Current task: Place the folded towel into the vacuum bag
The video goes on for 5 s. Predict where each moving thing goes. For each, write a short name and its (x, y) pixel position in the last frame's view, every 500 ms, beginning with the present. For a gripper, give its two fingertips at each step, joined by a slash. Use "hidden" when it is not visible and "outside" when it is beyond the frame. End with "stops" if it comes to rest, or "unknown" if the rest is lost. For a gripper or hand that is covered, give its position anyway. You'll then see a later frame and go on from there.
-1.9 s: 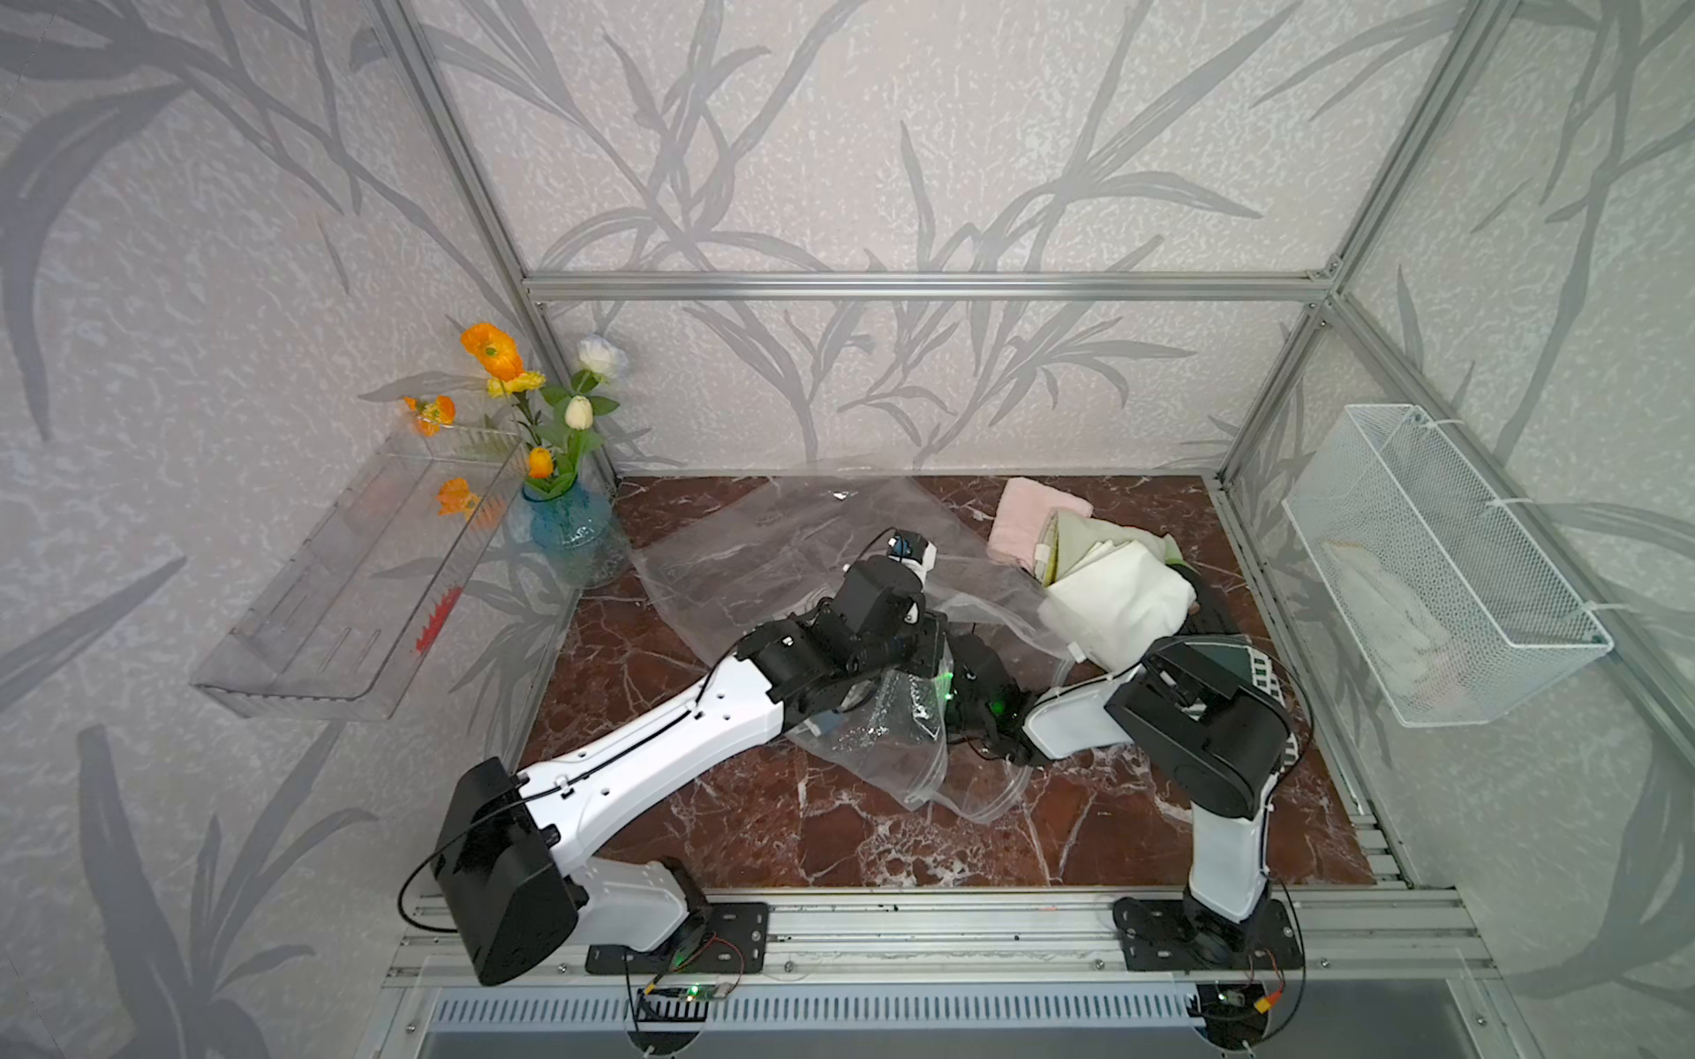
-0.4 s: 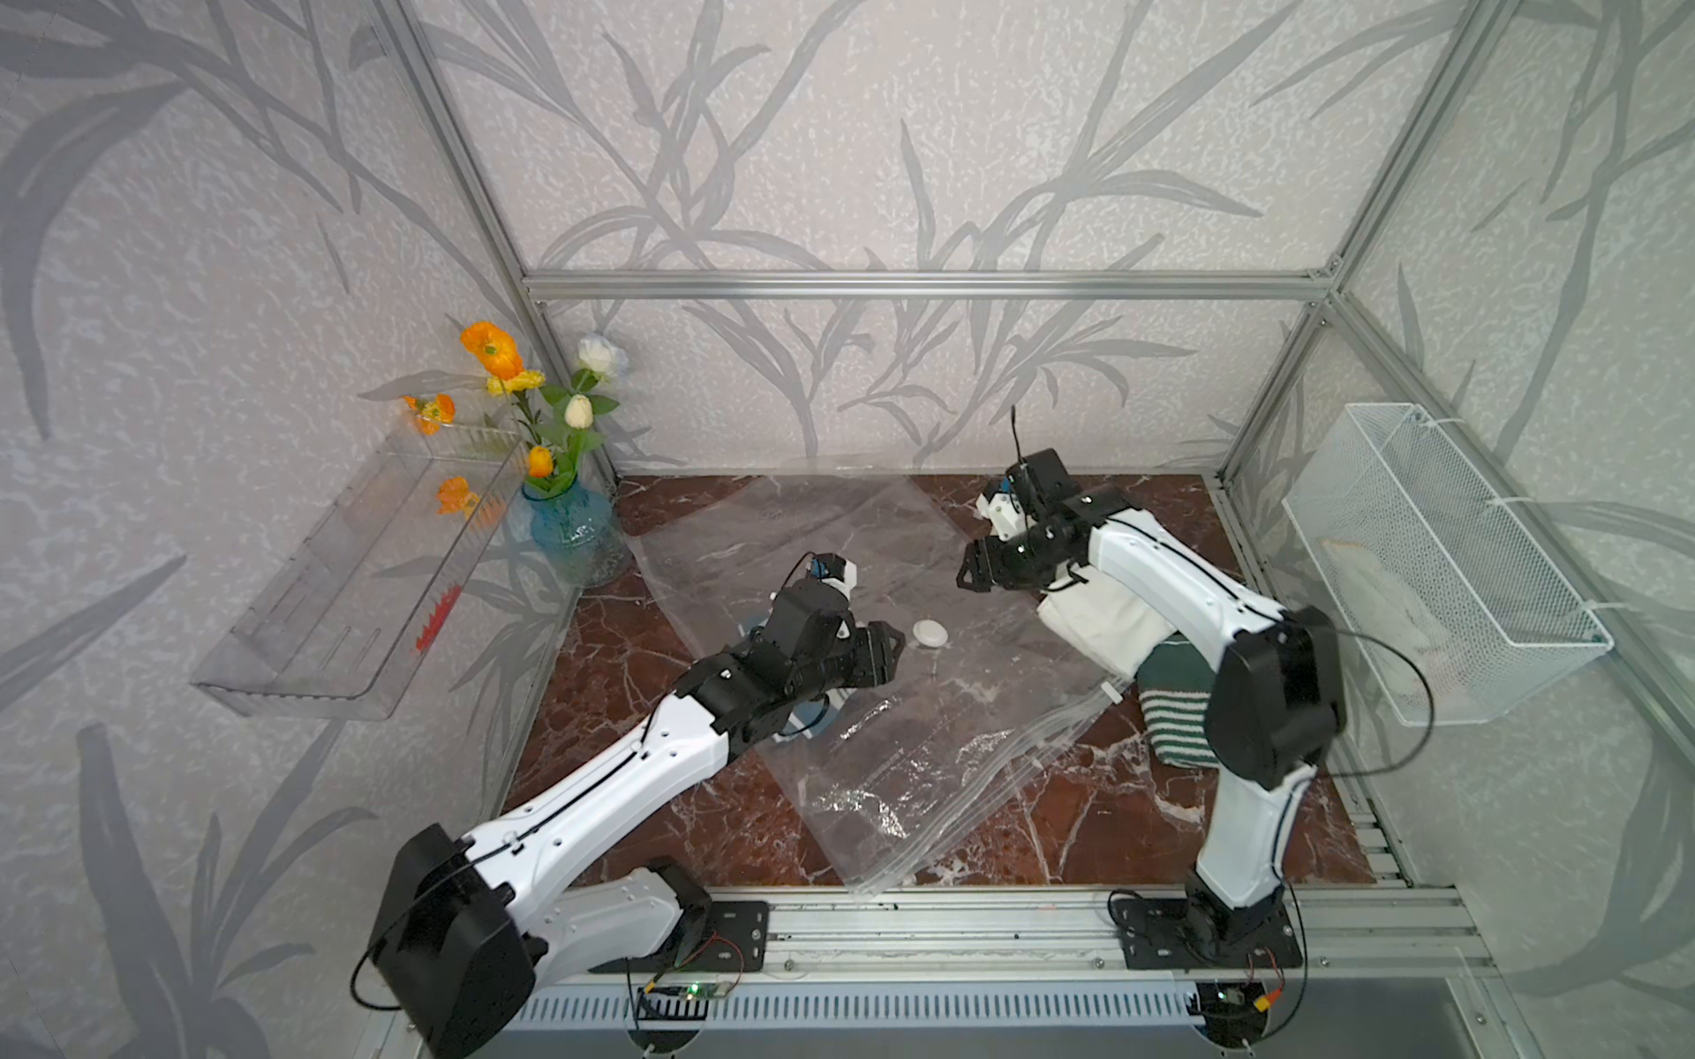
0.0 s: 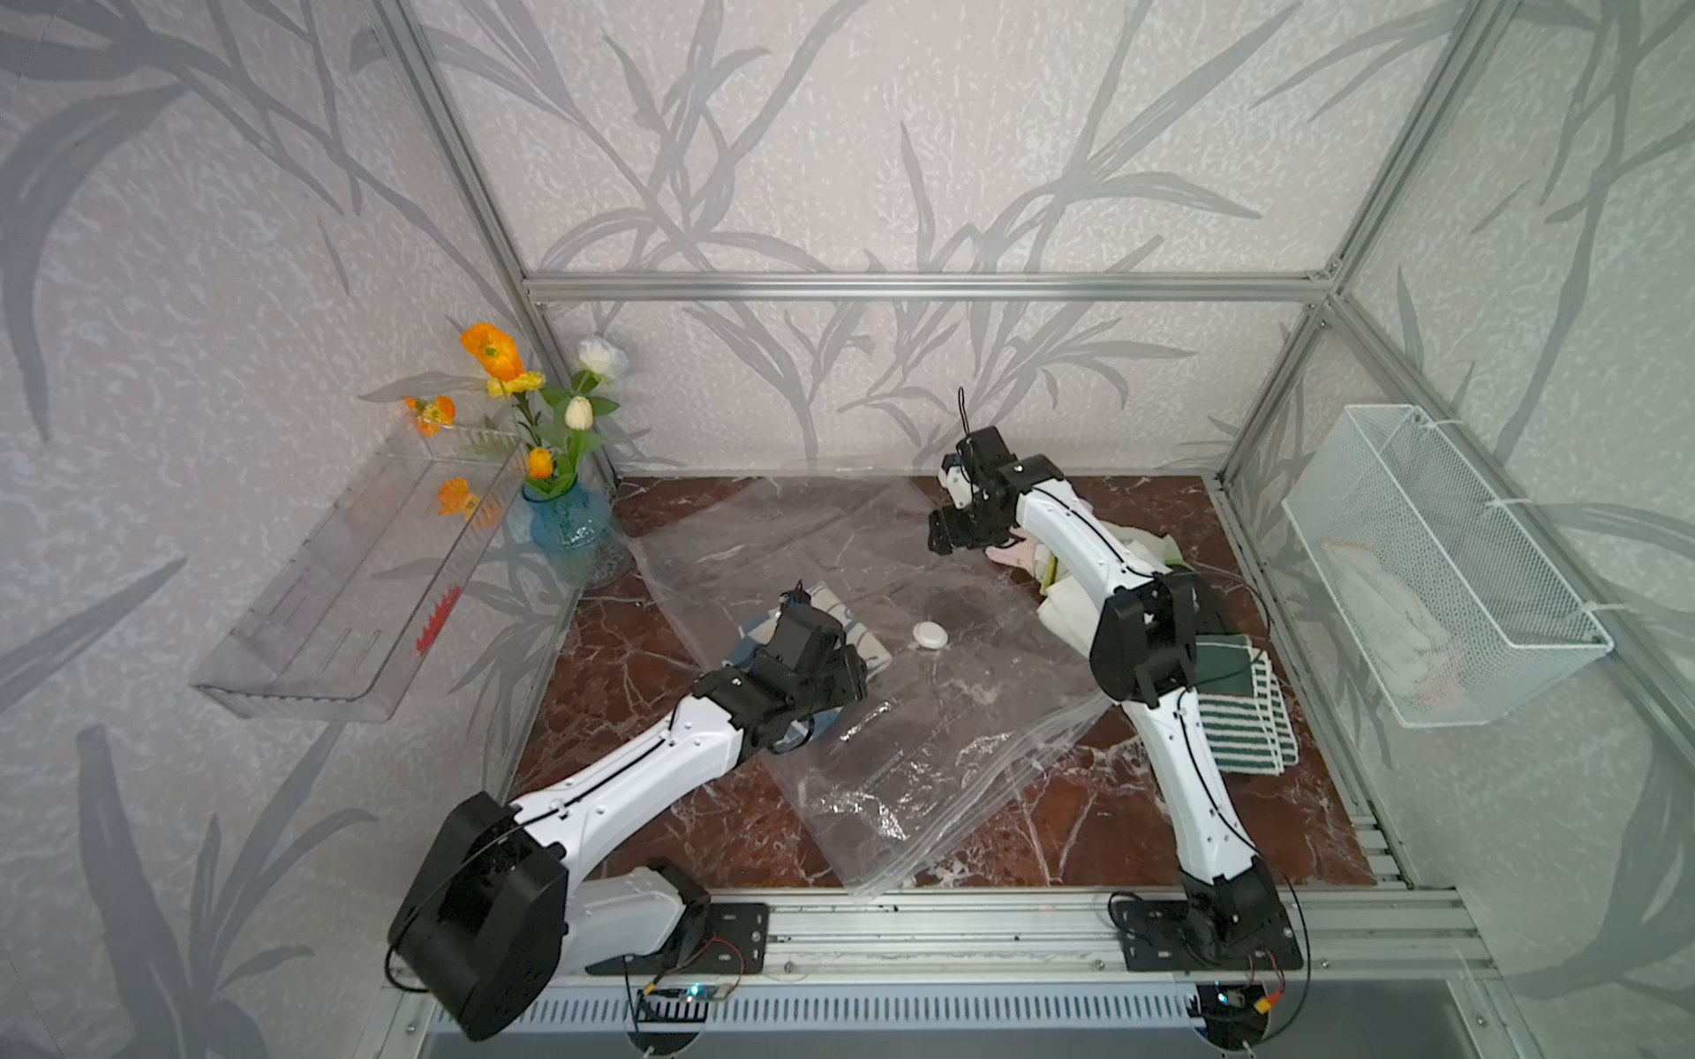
blue and beige patterned towel: (810, 657) (810, 657) (808, 657) (801, 659) (821, 636) (832, 628) (816, 629) (801, 633) stops
robot's left gripper: (823, 677)/(862, 666) (811, 695)/(849, 681) (817, 703)/(854, 690) (799, 709)/(835, 693) (741, 703)/(779, 683) (838, 615)/(874, 606) (892, 609)/(920, 606) (859, 616)/(889, 613) (889, 642)/(923, 640) (877, 642)/(914, 640) (873, 652)/(910, 650)
robot's right gripper: (930, 545)/(967, 539) (938, 540)/(975, 533) (944, 550)/(975, 544) (944, 548)/(944, 547) (975, 501)/(976, 501) (982, 532)/(983, 533) (988, 526)/(989, 526) (973, 516)/(984, 518) (1093, 600)/(1126, 611) (1141, 647)/(1172, 666) (1130, 622)/(1156, 640)

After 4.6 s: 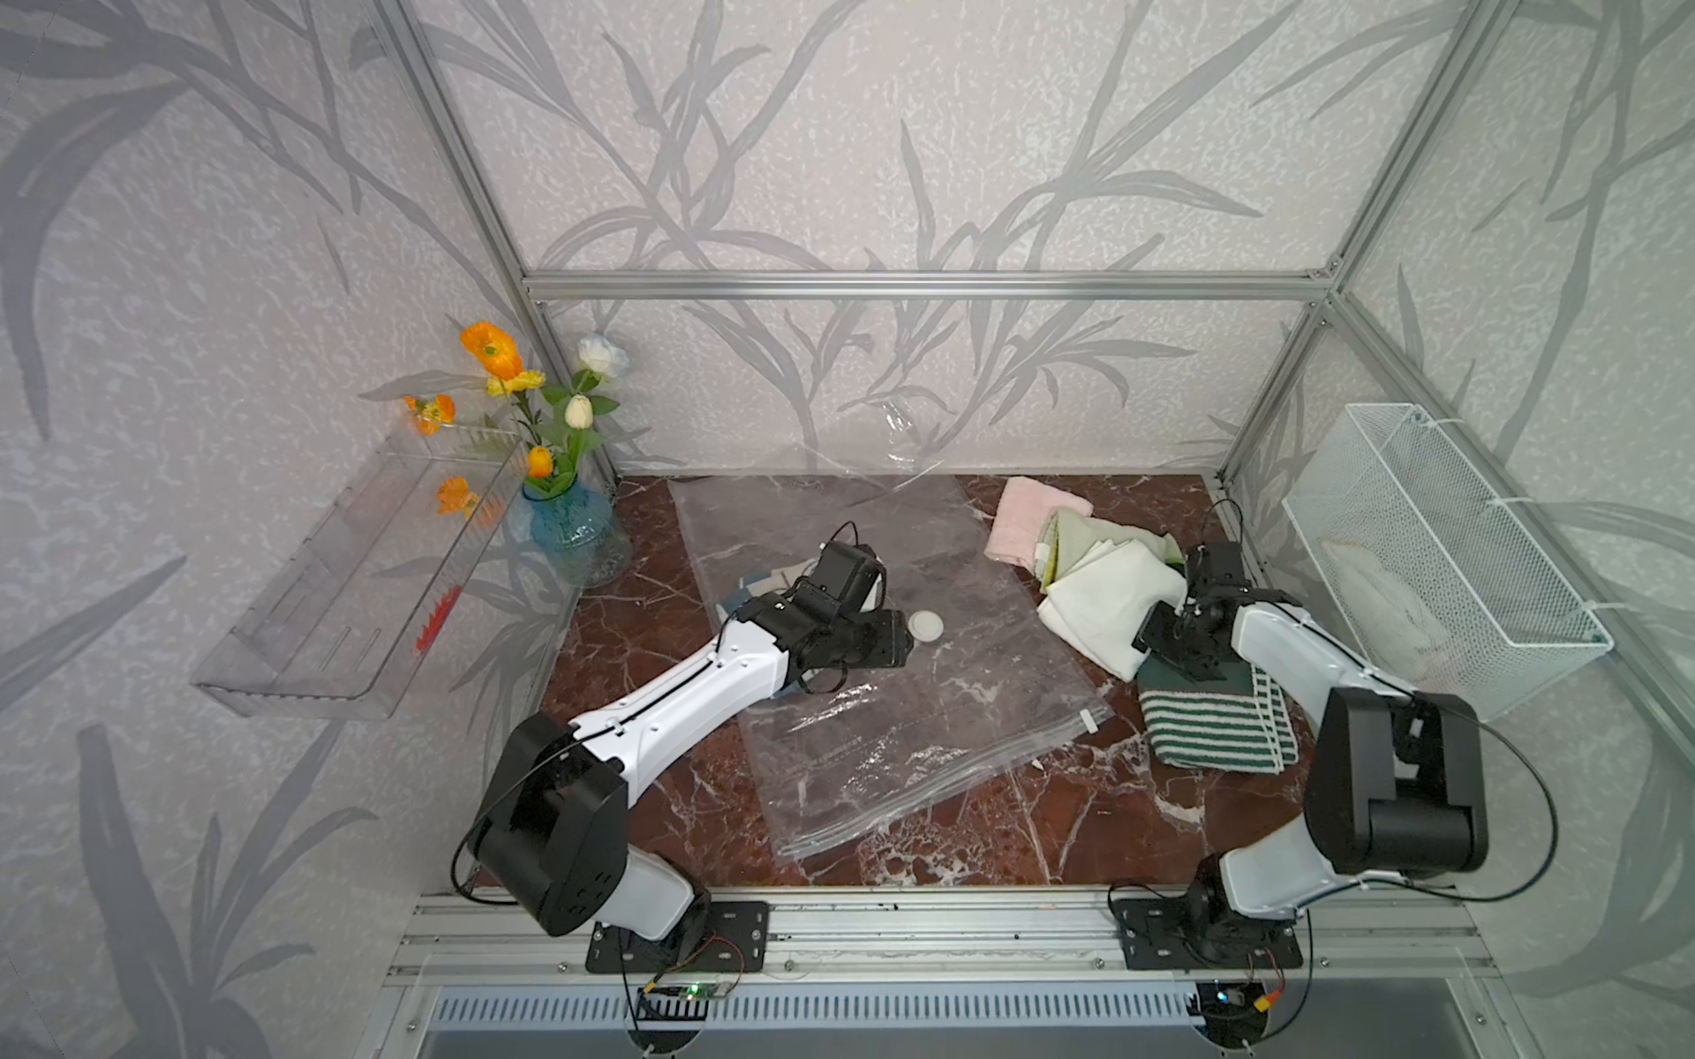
white towel: (1115, 612) (1108, 602) (1100, 592) (1043, 629) (973, 677) (948, 700) (942, 716) (944, 720) (941, 719) (934, 712) (934, 703)
robot's left gripper: (876, 646)/(912, 645) (873, 652)/(910, 650) (868, 651)/(905, 650) (773, 625)/(811, 613) (815, 658)/(851, 647) (906, 727)/(915, 725) (895, 744)/(914, 739) (909, 726)/(917, 723) (878, 718)/(888, 714) (887, 741)/(895, 738) (900, 736)/(905, 734)
robot's right gripper: (1135, 644)/(1166, 663) (1130, 624)/(1152, 638) (1117, 593)/(1122, 595) (962, 574)/(965, 573) (972, 694)/(1010, 691) (977, 718)/(1014, 720) (969, 698)/(1001, 702) (972, 694)/(984, 692) (948, 725)/(981, 716) (984, 733)/(997, 733) (918, 725)/(922, 723)

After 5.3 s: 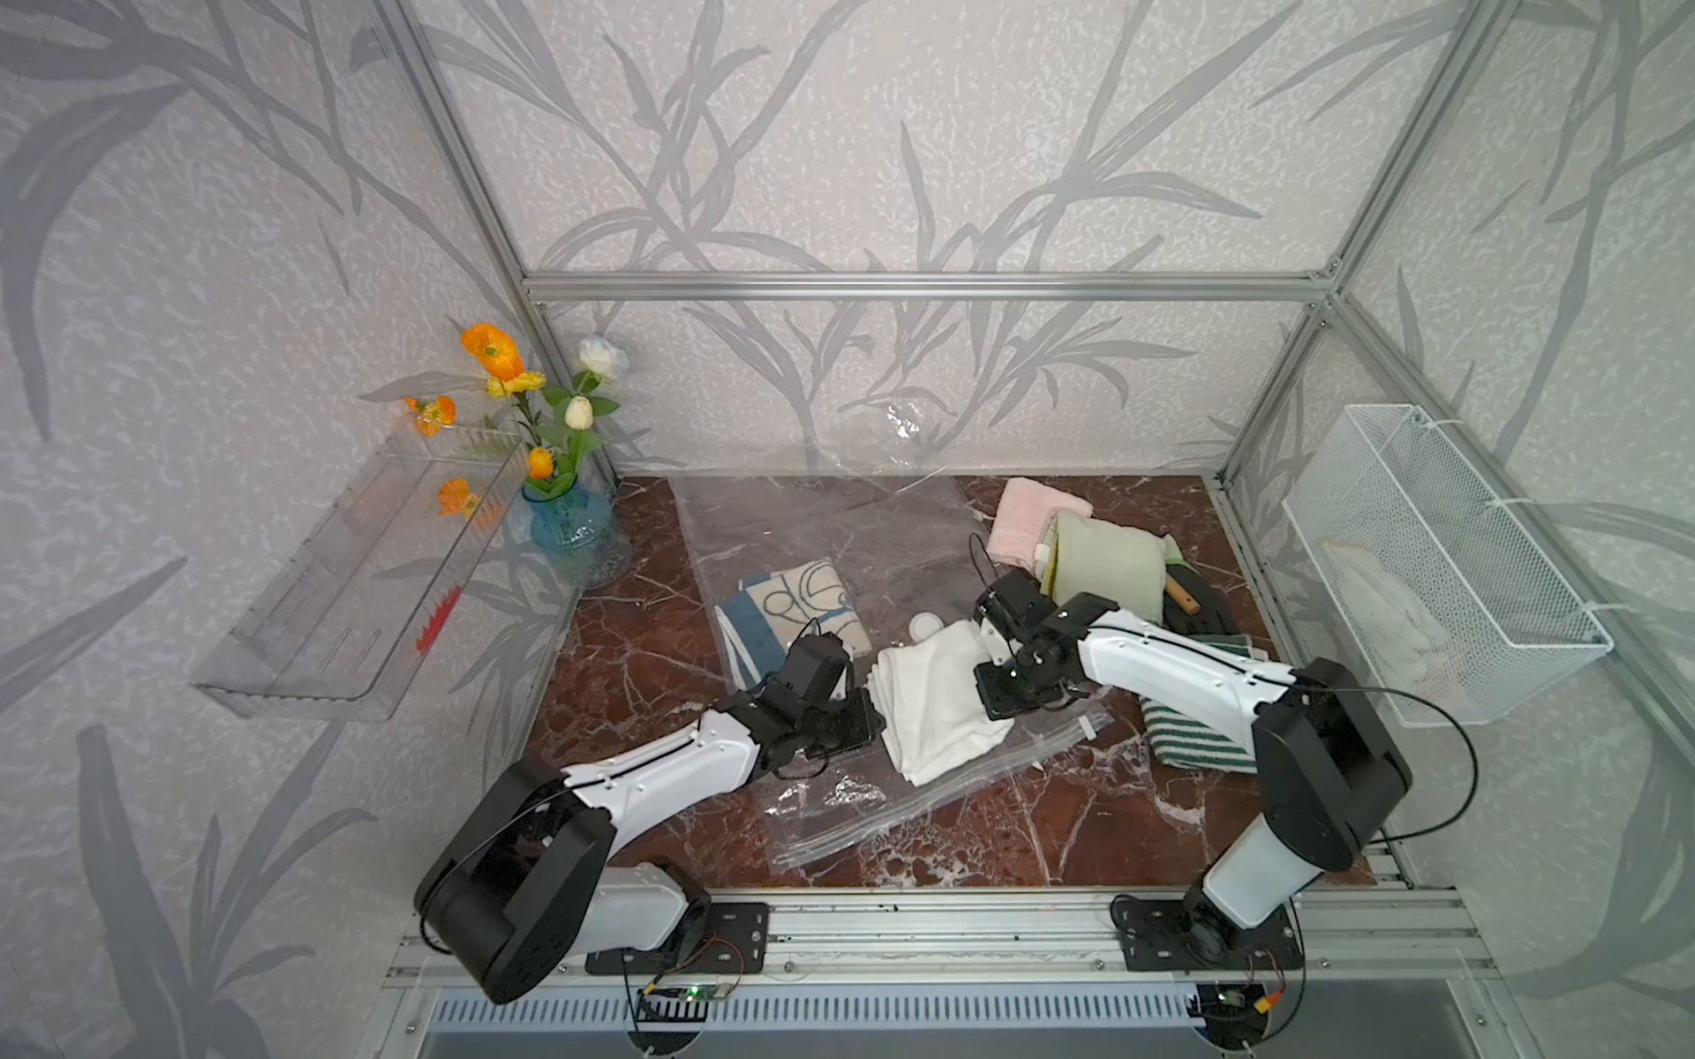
clear vacuum bag: (885, 649) (885, 649) (885, 649) (885, 649) (874, 637) (863, 625) (854, 616) (848, 611) (842, 606) stops
white towel: (940, 702) (945, 701) (938, 701) (912, 710) (920, 678) (929, 644) (944, 649) (963, 681) (983, 713) (981, 744) (954, 747)
robot's left gripper: (878, 727)/(885, 725) (958, 717)/(965, 715) (914, 718)/(923, 715) (879, 741)/(887, 738) (817, 714)/(826, 710) (830, 712)/(846, 708) (922, 724)/(969, 743) (934, 706)/(965, 733) (928, 674)/(929, 675) (924, 633)/(925, 634) (937, 642)/(938, 642)
robot's right gripper: (985, 711)/(990, 710) (984, 713)/(988, 712) (972, 701)/(976, 699) (905, 737)/(924, 725) (893, 755)/(933, 719) (928, 672)/(935, 667) (1052, 618)/(1062, 618) (1072, 665)/(1082, 667) (1036, 723)/(1046, 722) (964, 779)/(972, 774) (956, 770)/(965, 765)

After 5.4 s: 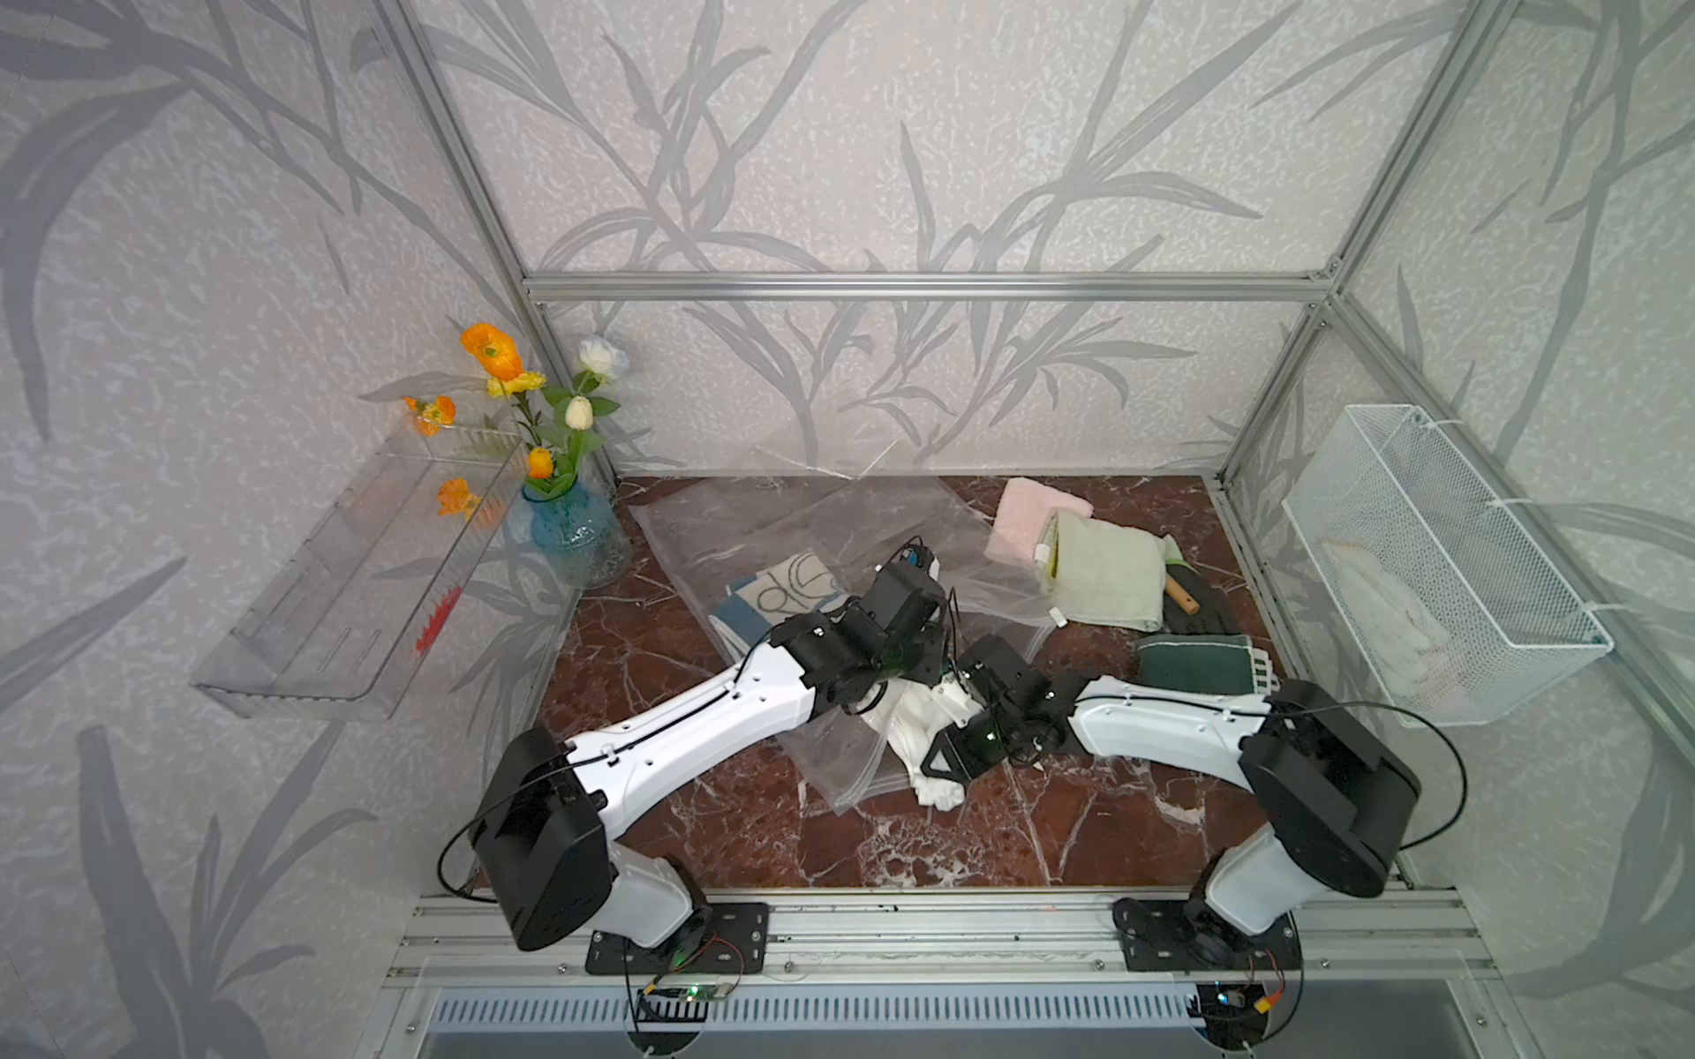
blue and beige patterned towel: (781, 612) (781, 612) (781, 612) (781, 612) (781, 612) (781, 610) (775, 604) (766, 595) (753, 581) (744, 580) (736, 575)
white towel: (927, 733) (911, 725) (890, 723) (892, 725) (880, 719) (865, 712) (846, 697) (820, 675) (794, 646) (787, 642) (776, 634)
robot's left gripper: (931, 639)/(933, 639) (923, 623)/(924, 623) (928, 623)/(928, 623) (923, 636)/(924, 637) (934, 653)/(935, 653) (942, 659)/(943, 659) (933, 678)/(934, 678) (936, 684)/(937, 685) (933, 677)/(934, 677) (931, 675)/(932, 675) (914, 666)/(915, 667)
robot's right gripper: (925, 770)/(933, 765) (918, 765)/(925, 759) (892, 755)/(899, 749) (918, 758)/(953, 741) (919, 735)/(936, 738) (886, 716)/(911, 727) (853, 696)/(863, 702) (847, 713)/(851, 715) (826, 686)/(829, 688) (823, 685)/(826, 687) (801, 670)/(806, 672)

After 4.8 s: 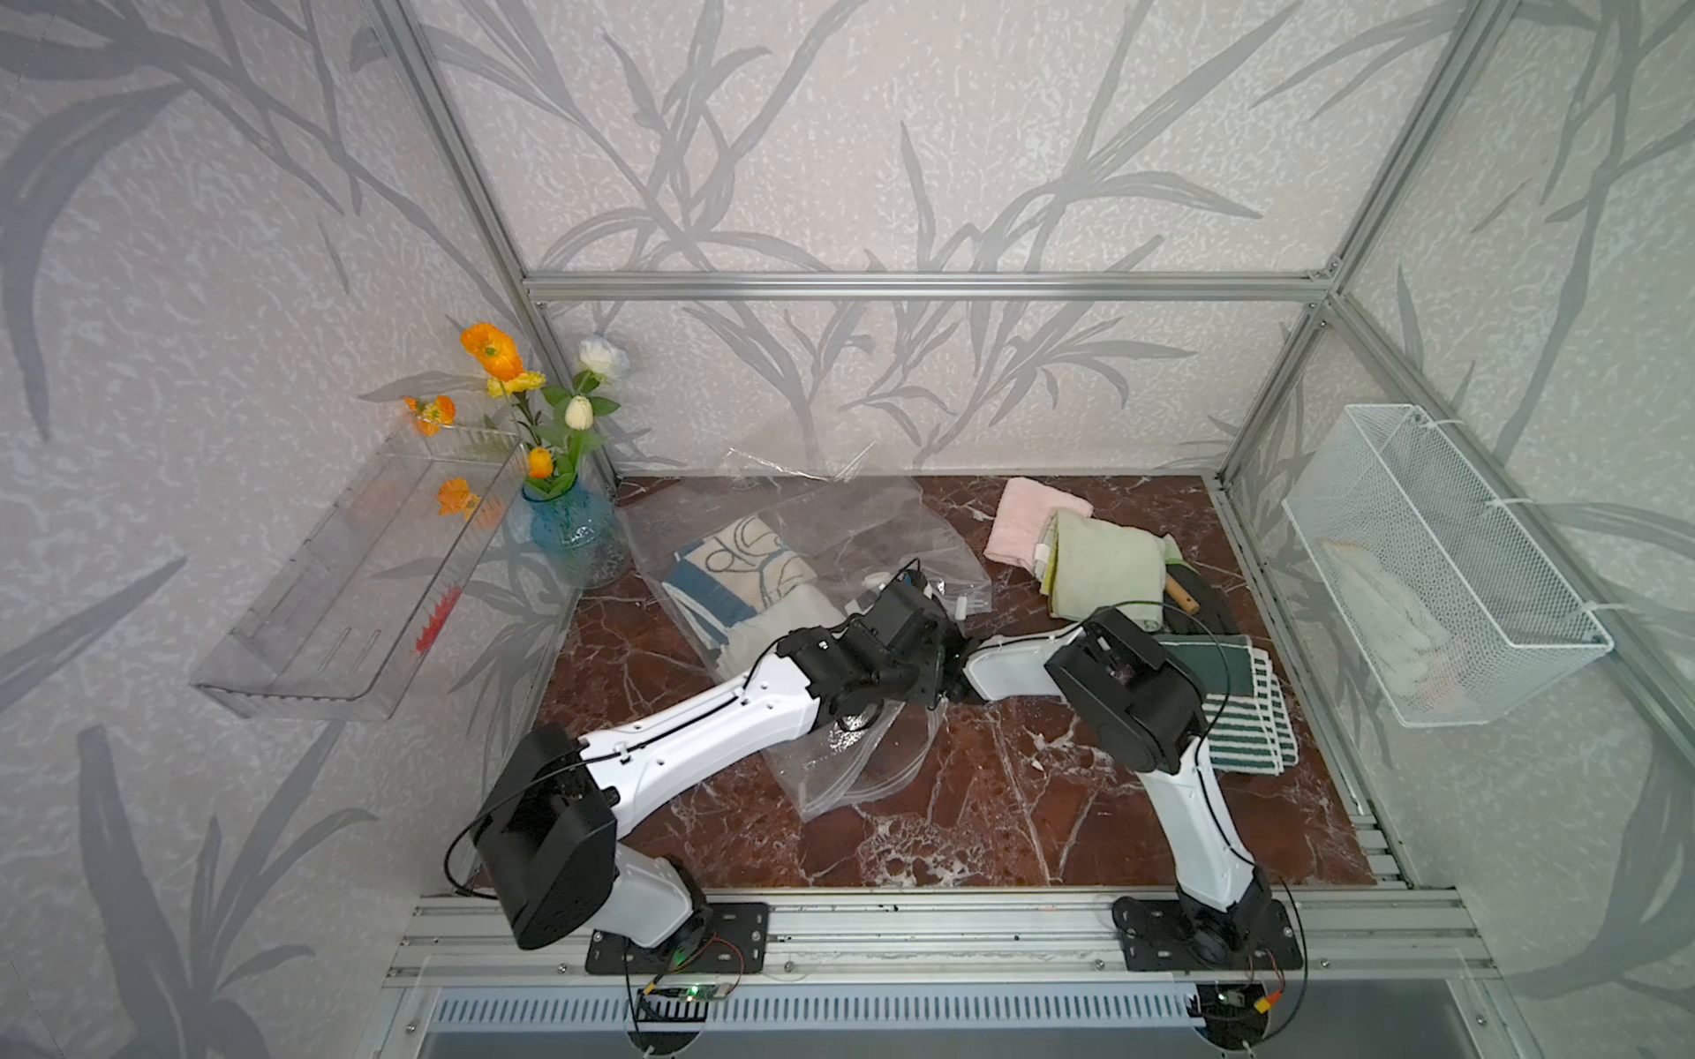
pale green towel: (1107, 567) (1107, 567) (1107, 567) (1107, 567) (1107, 567) (1107, 567) (1105, 569) (1102, 569) (1089, 561) (1027, 609) (953, 672)
robot's left gripper: (929, 671)/(930, 671) (922, 675)/(923, 675) (919, 665)/(920, 666) (945, 695)/(980, 702) (902, 645)/(932, 642) (863, 683)/(894, 680) (868, 670)/(901, 667) (877, 677)/(911, 675) (870, 673)/(904, 672) (848, 648)/(883, 643) (809, 639)/(844, 630)
robot's right gripper: (815, 681)/(818, 682) (822, 692)/(848, 706) (890, 733)/(914, 743) (1010, 653)/(1038, 661) (966, 629)/(994, 632) (1009, 612)/(1044, 620) (1119, 580)/(1167, 596) (1118, 588)/(1164, 607) (1119, 586)/(1127, 590) (991, 497)/(1000, 496) (964, 679)/(980, 682)

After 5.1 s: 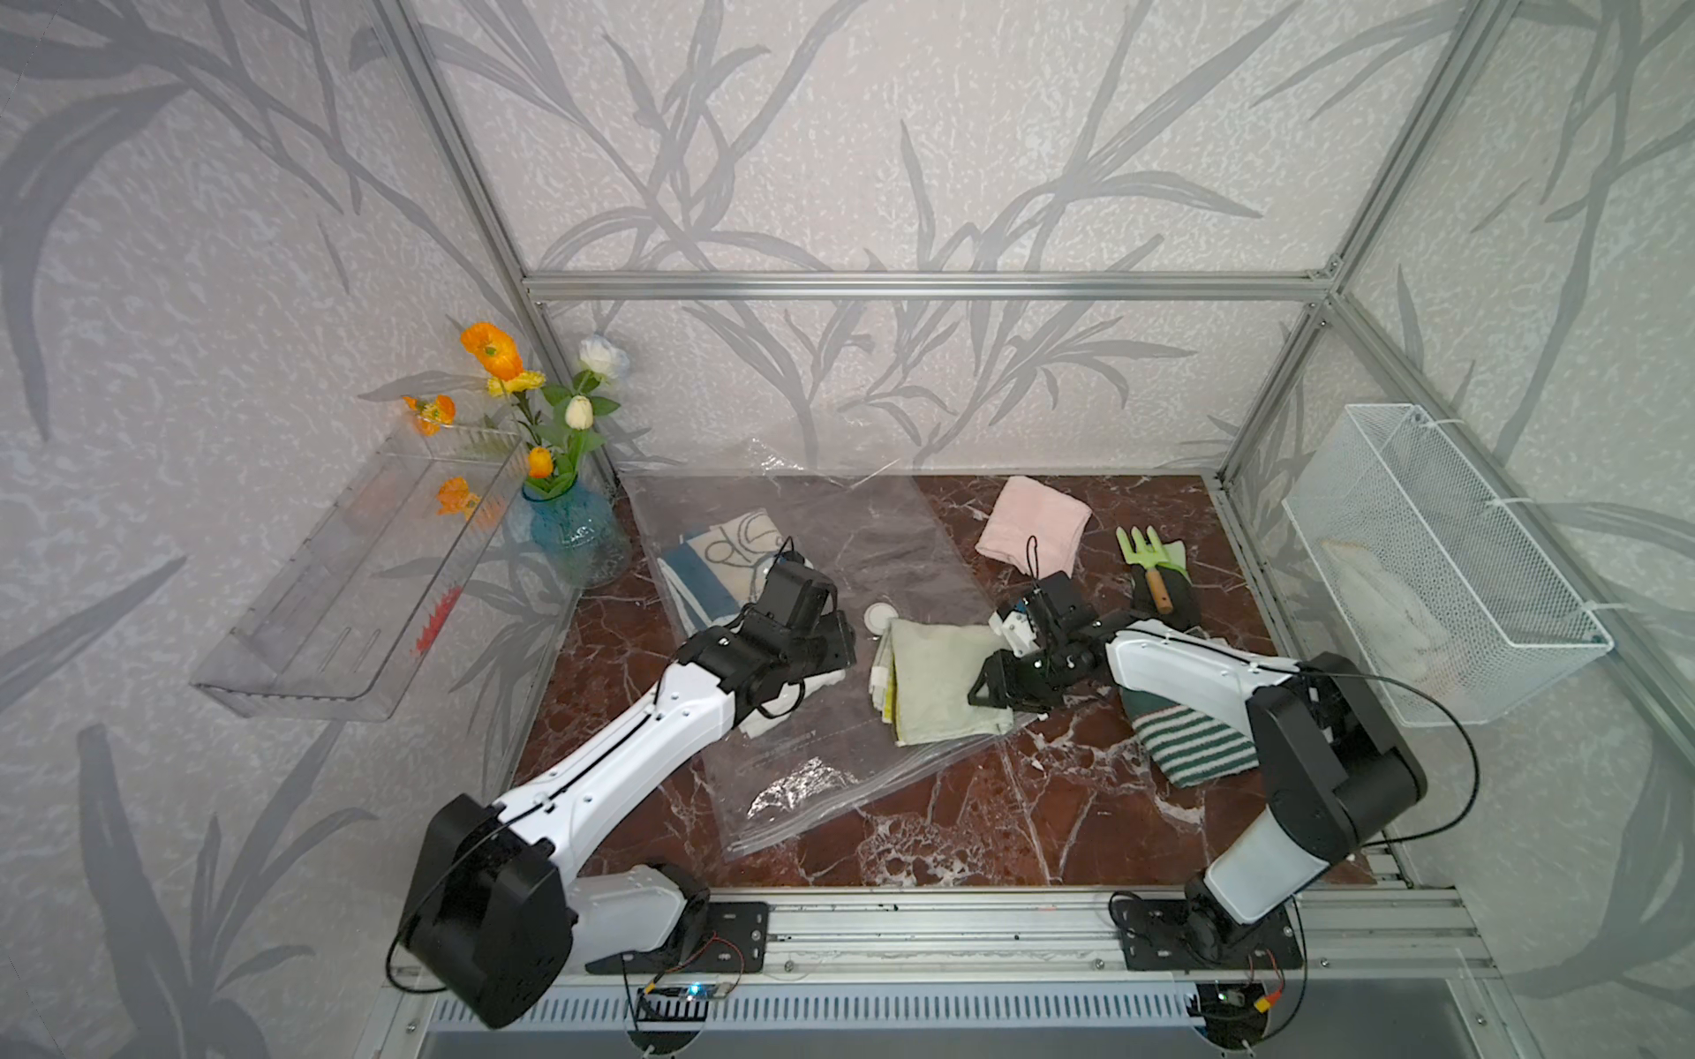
pale green towel: (943, 680) (950, 680) (946, 680) (928, 678) (905, 680) (906, 670) (908, 662) (961, 640) (1009, 646) (1034, 689) (989, 754)
robot's left gripper: (819, 645)/(854, 637) (920, 678)/(940, 676) (926, 677)/(939, 676) (918, 684)/(929, 681) (839, 690)/(851, 685) (807, 683)/(819, 679) (803, 683)/(815, 680) (807, 676)/(821, 673) (898, 739)/(944, 767) (897, 715)/(917, 736) (901, 650)/(902, 650)
robot's right gripper: (968, 698)/(992, 703) (985, 687)/(1001, 695) (959, 674)/(967, 672) (928, 665)/(936, 663) (877, 690)/(917, 674) (870, 698)/(911, 669) (885, 696)/(921, 665) (942, 659)/(951, 652) (1000, 651)/(1011, 649) (1036, 681)/(1047, 681) (976, 785)/(985, 778)

